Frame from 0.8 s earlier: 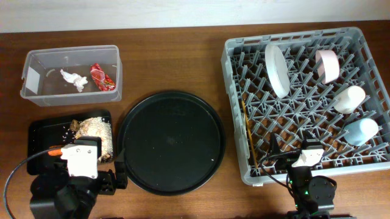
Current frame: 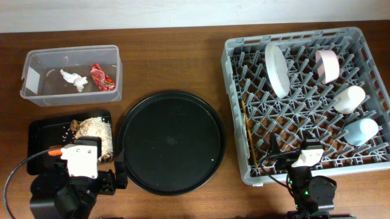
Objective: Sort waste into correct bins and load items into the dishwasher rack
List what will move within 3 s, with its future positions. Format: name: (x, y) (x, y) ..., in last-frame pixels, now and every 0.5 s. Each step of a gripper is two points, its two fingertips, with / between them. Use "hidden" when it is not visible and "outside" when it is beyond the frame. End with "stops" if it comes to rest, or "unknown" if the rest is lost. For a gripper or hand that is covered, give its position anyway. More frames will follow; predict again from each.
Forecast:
robot's left gripper: (85, 149)/(124, 151) (87, 153)/(126, 155) (94, 137)/(131, 139) (102, 138)/(136, 140) stops

